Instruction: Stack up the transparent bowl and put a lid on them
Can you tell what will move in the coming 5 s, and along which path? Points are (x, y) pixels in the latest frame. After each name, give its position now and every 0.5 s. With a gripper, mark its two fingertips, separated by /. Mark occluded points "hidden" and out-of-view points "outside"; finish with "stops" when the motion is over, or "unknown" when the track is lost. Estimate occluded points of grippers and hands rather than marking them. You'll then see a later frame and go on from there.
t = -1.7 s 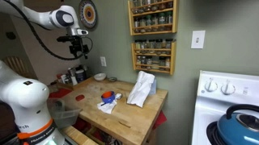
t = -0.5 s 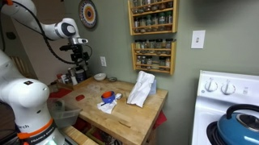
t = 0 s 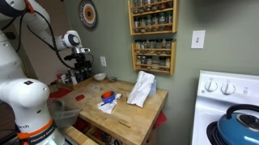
transparent bowl: (97, 89) (97, 89) (97, 89) (97, 89) (97, 89) (97, 88) (97, 87) (95, 84) (90, 79) (88, 82) (89, 84)
gripper: (90, 73)/(82, 74) (92, 73)/(84, 74) (98, 81)/(90, 81) (98, 87)/(91, 85) (100, 90)/(94, 88) (99, 90)/(97, 90) (99, 90)/(98, 89) (99, 83)/(98, 83) (94, 77)/(93, 77) (92, 81)/(91, 81) (93, 82)/(92, 82)

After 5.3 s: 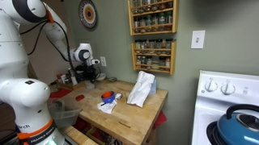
transparent bowl: (90, 85) (97, 86) (101, 86) stops
transparent bowl: (91, 87) (97, 87) (101, 87) stops
gripper: (93, 83)/(92, 83) (99, 85)/(98, 85) (104, 85)/(103, 85) (102, 80)/(98, 78) (85, 84)/(80, 80) (81, 89)/(75, 86) (80, 95)/(74, 91) (80, 98)/(74, 95) (81, 100)/(75, 96) (82, 100)/(77, 96) (82, 99)/(78, 96)

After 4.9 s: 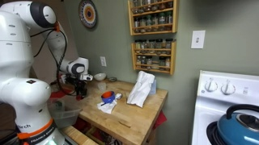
red lid: (80, 97) (80, 97) (83, 93) (87, 83) (93, 81) (98, 81) (100, 82) stops
gripper: (82, 99)/(78, 96) (83, 99)/(78, 96) (85, 95)/(80, 93) (91, 82)/(85, 82) (98, 79)/(93, 79) (101, 82)/(96, 82) (103, 83)/(98, 82) stops

